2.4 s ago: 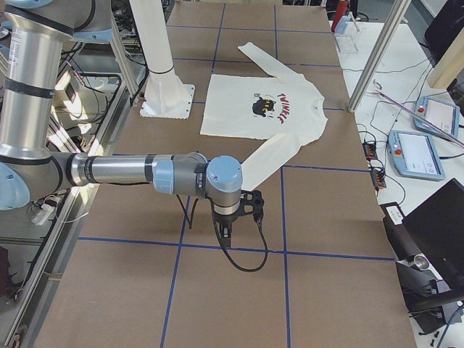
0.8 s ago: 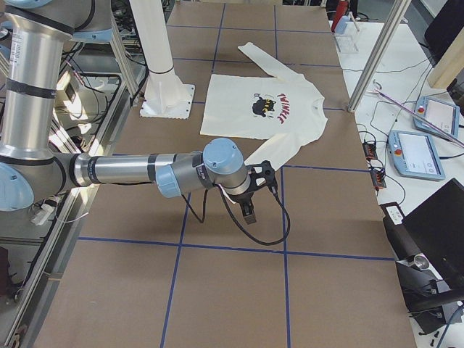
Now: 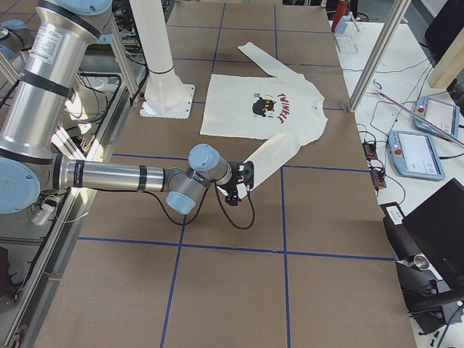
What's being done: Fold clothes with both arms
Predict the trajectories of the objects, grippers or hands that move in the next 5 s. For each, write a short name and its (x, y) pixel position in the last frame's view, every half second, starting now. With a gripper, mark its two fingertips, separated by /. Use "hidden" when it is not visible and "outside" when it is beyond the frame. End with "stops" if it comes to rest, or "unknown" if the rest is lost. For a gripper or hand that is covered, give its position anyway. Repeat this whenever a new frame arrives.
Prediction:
robot's right gripper: (241, 180)/(240, 200) (239, 187)/(238, 203) (235, 191)/(234, 207) (235, 192)/(234, 206) (235, 194)/(234, 205) (236, 197)/(236, 198) (243, 176)/(243, 176) (268, 122)/(268, 122) (286, 71)/(286, 71) (286, 65)/(286, 65) (284, 63)/(283, 66)

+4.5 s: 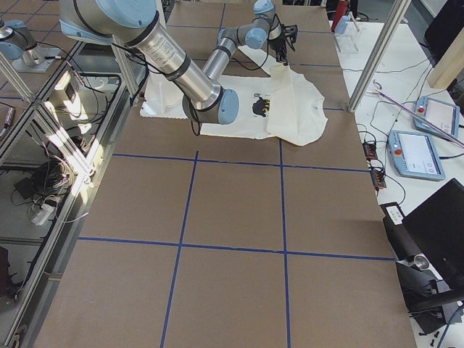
robot's left gripper: outside outside outside outside (256, 7)/(248, 10) (248, 27)/(242, 33) (243, 38)/(236, 45) (240, 43)/(235, 49) (240, 45)/(235, 50) stops
robot's right gripper: (286, 65)/(286, 65) (284, 63)/(283, 66) (291, 53)/(286, 64) (299, 73)/(297, 85) (294, 111)/(299, 126) (274, 156)/(282, 175) (260, 169)/(269, 189) stops

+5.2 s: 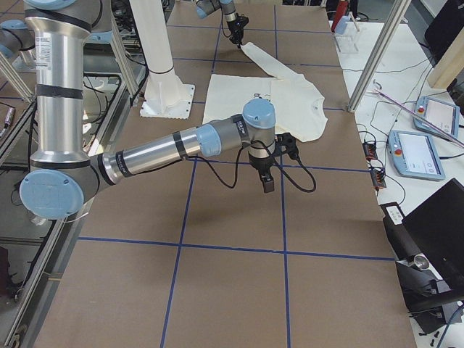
robot's left gripper: (242, 47)/(240, 49) (249, 44)/(249, 44) (271, 52)/(271, 52) (290, 64)/(290, 64) (282, 96)/(282, 96) (275, 106)/(274, 109) (275, 102)/(272, 112) (282, 78)/(276, 87) (286, 46)/(278, 55) (288, 30)/(279, 39) (288, 29)/(279, 37)
robot's right gripper: (259, 170)/(267, 191) (259, 170)/(267, 191) (257, 175)/(264, 196) (256, 177)/(263, 198) (257, 178)/(263, 199) (257, 178)/(263, 200) (260, 173)/(268, 195) (272, 149)/(279, 168) (276, 113)/(280, 128) (280, 98)/(281, 109) (280, 97)/(281, 106)

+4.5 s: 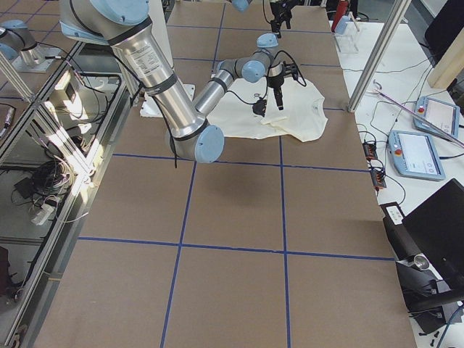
robot's left gripper: (288, 30)/(279, 39) (288, 29)/(279, 37) (288, 29)/(279, 38) (287, 29)/(279, 38) (287, 29)/(279, 38) (287, 29)/(279, 38) (287, 29)/(278, 37) (285, 30)/(278, 38) (271, 45)/(266, 52) (247, 57)/(244, 64) (225, 69)/(224, 75)
robot's right gripper: (280, 98)/(281, 109) (280, 97)/(281, 106) (276, 105)/(277, 112) (275, 110)/(276, 115) (277, 113)/(277, 114) (283, 118)/(283, 118) (290, 127)/(290, 127) (287, 116)/(290, 124) (268, 109)/(268, 123) (237, 115)/(232, 130) (220, 118)/(215, 133)

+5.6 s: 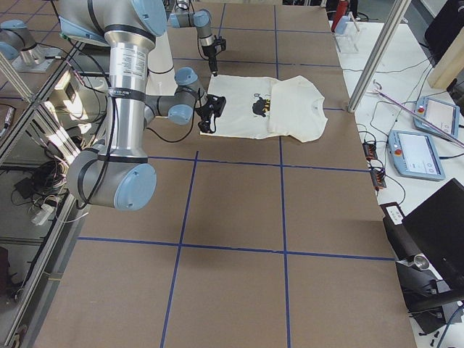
robot's right gripper: (218, 118)/(212, 133) (217, 118)/(211, 133) (217, 118)/(211, 133) (217, 118)/(211, 133) (217, 118)/(211, 133) (213, 116)/(206, 131) (209, 120)/(202, 131) (207, 125)/(201, 136) (204, 129)/(199, 138) (201, 132)/(201, 134) (202, 131)/(202, 131)

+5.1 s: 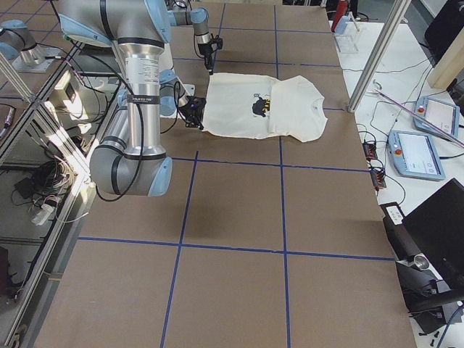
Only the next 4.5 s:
cream long-sleeve shirt with cat print: (265, 107) (252, 101) (244, 97) (248, 98) (255, 101) (259, 102) stops
robot's left gripper: (212, 75)/(212, 76) (204, 55)/(204, 55) (202, 36)/(202, 36) (230, 33)/(230, 33) (253, 41)/(253, 41) (270, 54)/(270, 54) (278, 64)/(278, 65) (279, 71)/(279, 71) (276, 67)/(275, 72) (259, 65)/(255, 72)
robot's right gripper: (202, 129)/(202, 129) (194, 110)/(194, 110) (192, 95)/(192, 96) (214, 89)/(214, 89) (243, 93)/(242, 93) (267, 109)/(267, 109) (276, 123)/(276, 123) (276, 129)/(276, 130) (275, 123)/(273, 129) (273, 116)/(271, 129)

